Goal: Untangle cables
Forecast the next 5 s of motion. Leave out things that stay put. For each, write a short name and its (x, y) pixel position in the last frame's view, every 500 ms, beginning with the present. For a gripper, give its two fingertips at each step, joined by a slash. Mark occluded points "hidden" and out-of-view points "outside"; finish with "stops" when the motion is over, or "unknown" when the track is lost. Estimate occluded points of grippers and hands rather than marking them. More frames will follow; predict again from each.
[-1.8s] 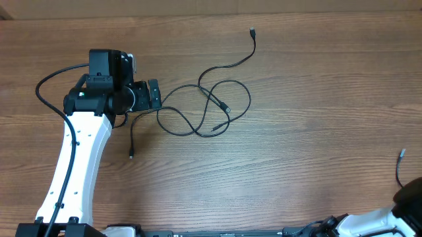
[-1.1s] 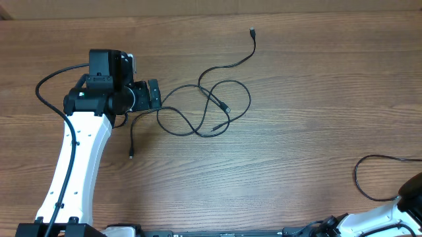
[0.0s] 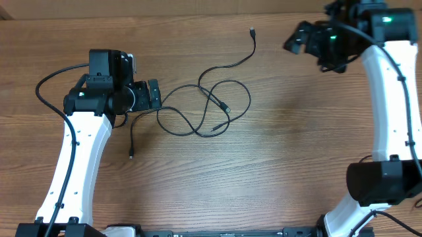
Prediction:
long black cable: (198, 101) (198, 101) (198, 101) (198, 101) (198, 101) (198, 101) (198, 101) (198, 101) (198, 101) (198, 101) (221, 109)
thin black cable: (204, 107) (204, 107) (204, 107) (204, 107) (204, 107) (203, 107) (202, 107) (202, 107) (201, 107) (204, 105) (246, 84)
robot's right gripper: (286, 47)/(316, 61) (234, 70)/(262, 84) (192, 90)/(219, 105) (194, 90)/(216, 110) (189, 101)/(211, 119) (187, 104)/(209, 121) (197, 114)/(197, 114) (193, 110)/(202, 117) (196, 116)/(197, 116) (198, 112)/(198, 112) (237, 61)/(237, 61)

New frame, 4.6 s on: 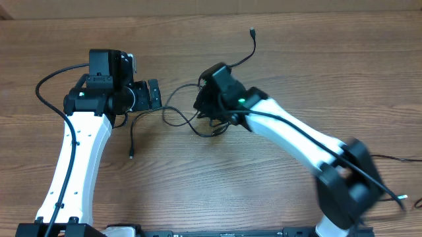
long black cable: (198, 101) (227, 111) (239, 116) stops
thin black cable: (205, 105) (256, 79) (299, 70) (339, 79) (377, 88) (388, 92) (388, 94) (391, 98) (394, 102) stops
robot's right gripper: (201, 102)/(201, 102) (250, 48)/(250, 48) (325, 6)/(325, 6) outside outside outside (410, 73)/outside (406, 65)/(421, 95) (403, 32)/outside (297, 62)/(328, 65) (247, 102)/(270, 91)

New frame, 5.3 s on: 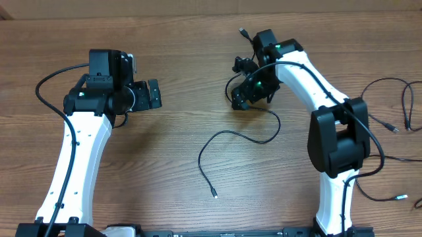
long black cable: (239, 117) (239, 117) (238, 117) (257, 103) (275, 90) (297, 78) (319, 75) stops
robot's right gripper: (235, 106)/(256, 93) (233, 110)/(252, 98) (242, 107)/(244, 105) (259, 111)/(259, 111) (287, 70)/(287, 70) outside outside outside/(410, 4) (322, 43)/(350, 43) (270, 67)/(295, 62) (233, 83)/(259, 79)

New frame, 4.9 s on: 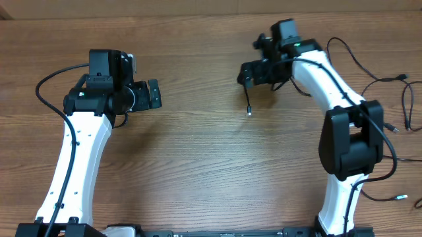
long black cable: (322, 74) (322, 74) (322, 74) (323, 74) (326, 73) (354, 56) (369, 67) (370, 71) stops
robot's right gripper: (238, 81)/(263, 78) (237, 80)/(258, 80) (235, 84)/(255, 85) (239, 88)/(248, 89) (257, 83)/(257, 83) (368, 9)/(368, 9) outside (404, 59)/outside (382, 34)/(409, 59) (311, 45)/(342, 60) (300, 49)/(332, 62)

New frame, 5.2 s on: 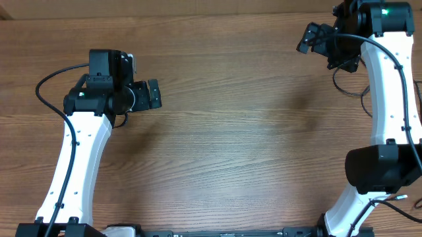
robot's left gripper: (127, 99)/(159, 93) (127, 99)/(159, 93) (142, 97)/(175, 95) (147, 102)/(178, 104) (141, 109)/(174, 114) (137, 122)/(169, 128) (128, 143)/(159, 143) (122, 138)/(155, 140) (118, 138)/(153, 140) (110, 140)/(145, 138) (110, 140)/(145, 138)

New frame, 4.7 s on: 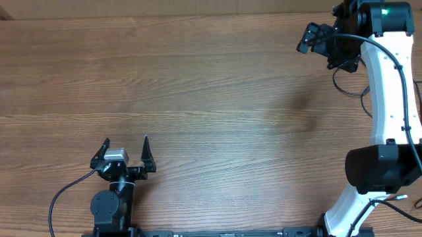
robot's right gripper: (300, 49)/(332, 63) (300, 49)/(332, 63) (300, 49)/(332, 63) (303, 45)/(336, 58) (313, 33)/(348, 46) (305, 75)/(336, 86) (306, 94)/(335, 102) (308, 113)/(338, 117) (310, 118)/(339, 121) (309, 124)/(338, 127) (309, 127)/(340, 129)

